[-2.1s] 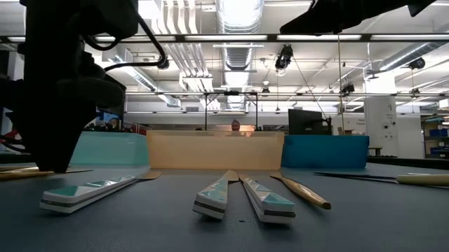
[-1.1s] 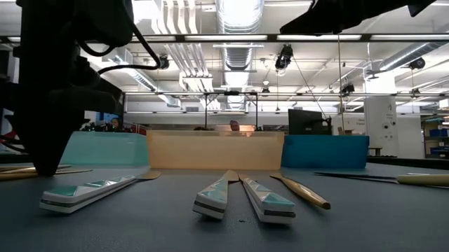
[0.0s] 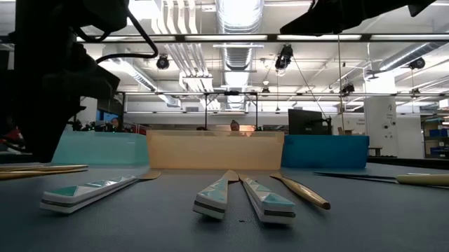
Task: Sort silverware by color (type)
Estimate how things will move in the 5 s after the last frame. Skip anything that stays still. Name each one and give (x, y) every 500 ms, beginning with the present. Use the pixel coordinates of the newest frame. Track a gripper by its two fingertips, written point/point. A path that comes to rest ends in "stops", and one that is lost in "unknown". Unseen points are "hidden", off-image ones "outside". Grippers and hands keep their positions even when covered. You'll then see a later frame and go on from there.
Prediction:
gold knife: (38, 174) (38, 174) (46, 174) (52, 151) (58, 129) (72, 108) (106, 90) (120, 97) (111, 106) (110, 113) (112, 122)
robot's left gripper: (43, 159)/(44, 159) (31, 169)/(39, 172) (33, 179)/(38, 181) (37, 175)/(37, 175) (63, 132)/(63, 132) (101, 98)/(101, 98) (135, 82)/(135, 82) (127, 95)/(127, 95) (116, 105)/(116, 105) (118, 111)/(118, 111) (118, 125)/(118, 125)

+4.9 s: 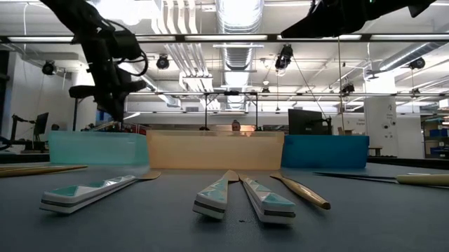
robot's left gripper: (119, 121)/(119, 121) (118, 137)/(118, 137) (117, 139)/(119, 139) (139, 114)/(141, 114) (147, 97)/(148, 97) (157, 74)/(157, 74) (151, 81)/(151, 81) (150, 94)/(150, 94) (157, 86)/(157, 86) (158, 85)/(158, 84) (169, 61)/(168, 60)
robot's right gripper: (282, 35)/(280, 36) (282, 36)/(280, 36) (282, 36)/(280, 36) (281, 34)/(280, 36) (280, 29)/(280, 34) (257, 40)/(259, 48) (257, 87)/(263, 92) (256, 92)/(265, 100) (274, 108)/(285, 116) (375, 125)/(379, 125) (409, 126)/(407, 125)

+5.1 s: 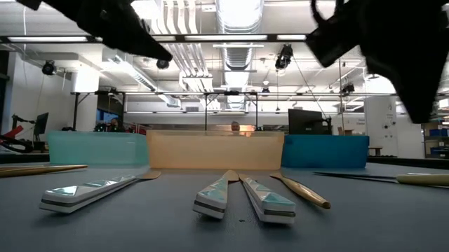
robot's left gripper: (170, 57)/(169, 56) (177, 35)/(177, 34) (147, 77)/(146, 76) (65, 90)/(64, 87) (28, 115)/(28, 113) (63, 104)/(63, 101) (100, 87)/(101, 86) (116, 108)/(118, 107) (114, 118)/(134, 112) (112, 144)/(140, 138) (105, 172)/(132, 170)
robot's right gripper: (433, 123)/(428, 123) outside (402, 106)/(401, 107) (321, 80)/(322, 80) (303, 57)/(304, 57) (300, 55)/(301, 55) (309, 47)/(309, 47) (326, 41)/(326, 41) (333, 35)/(332, 36) stops

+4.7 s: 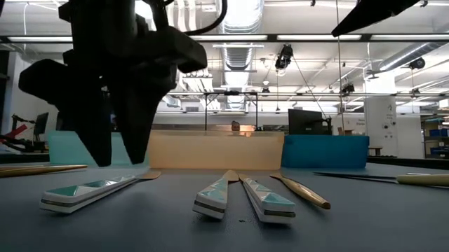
knife with teal and white patterned handle: (97, 190) (96, 190) (92, 190) (76, 188) (75, 173) (102, 123) (128, 74) (162, 82) (195, 90) (210, 105) (212, 125)
robot's left gripper: (106, 160)/(133, 158) (103, 178)/(130, 177) (99, 182)/(127, 182) (94, 183)/(111, 184) (96, 186)/(99, 186) (93, 157)/(93, 157) (163, 71)/(163, 70) (179, 72)/(179, 72) (211, 79)/(211, 79) (230, 99)/(230, 99) (226, 121)/(226, 121)
robot's right gripper: (333, 36)/(333, 36) (333, 36)/(333, 36) (333, 36)/(333, 36) (333, 36)/(333, 36) (333, 36)/(333, 36) (334, 39)/(334, 39) (330, 34)/(330, 35) (318, 35)/(317, 35) (313, 35)/(313, 35) (330, 41)/(331, 41) (337, 37)/(337, 37)

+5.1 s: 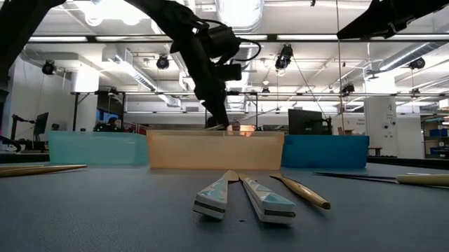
robot's left gripper: (225, 123)/(225, 123) (216, 134)/(216, 134) (208, 141)/(208, 141) (206, 141)/(206, 141) (206, 144)/(206, 144) (207, 144)/(207, 144) stops

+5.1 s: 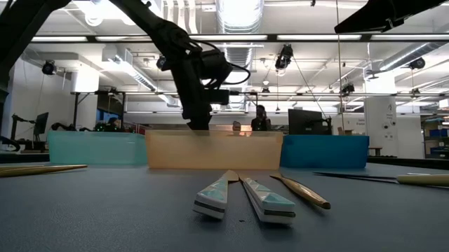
robot's left gripper: (208, 145)/(208, 145) (206, 146)/(206, 146) (205, 146)/(205, 146) (205, 146)/(206, 146) (206, 146)/(206, 146) (207, 143)/(207, 144) (223, 73)/(223, 70) (200, 32)/(199, 26) outside outside outside
robot's right gripper: (335, 31)/(335, 32) (335, 31)/(335, 32) (335, 31)/(335, 31) (335, 31)/(335, 31) (335, 31)/(335, 31) (333, 27)/(333, 27) (324, 32)/(325, 34) (298, 16)/(298, 17) outside (282, 10)/(284, 13) (364, 90)/(366, 91)

